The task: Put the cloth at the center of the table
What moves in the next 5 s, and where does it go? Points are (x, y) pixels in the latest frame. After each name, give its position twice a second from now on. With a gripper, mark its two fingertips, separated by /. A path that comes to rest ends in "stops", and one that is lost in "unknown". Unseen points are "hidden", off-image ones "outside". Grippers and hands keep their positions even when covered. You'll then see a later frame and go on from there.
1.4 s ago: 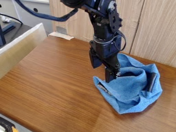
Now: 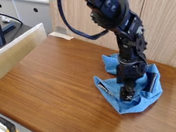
blue cloth: (131, 84) (131, 84) (131, 84) (130, 85) (123, 84) (107, 82) (88, 79) (84, 78) (81, 76) stops
black robot gripper: (120, 84)/(123, 100) (121, 90)/(124, 105) (121, 98)/(123, 106) (120, 97)/(121, 99) (110, 84)/(112, 86) (88, 65)/(90, 66) (62, 58)/(65, 59) (59, 62)/(61, 62) (57, 63)/(60, 64) (55, 62)/(63, 63) (54, 63)/(68, 65)

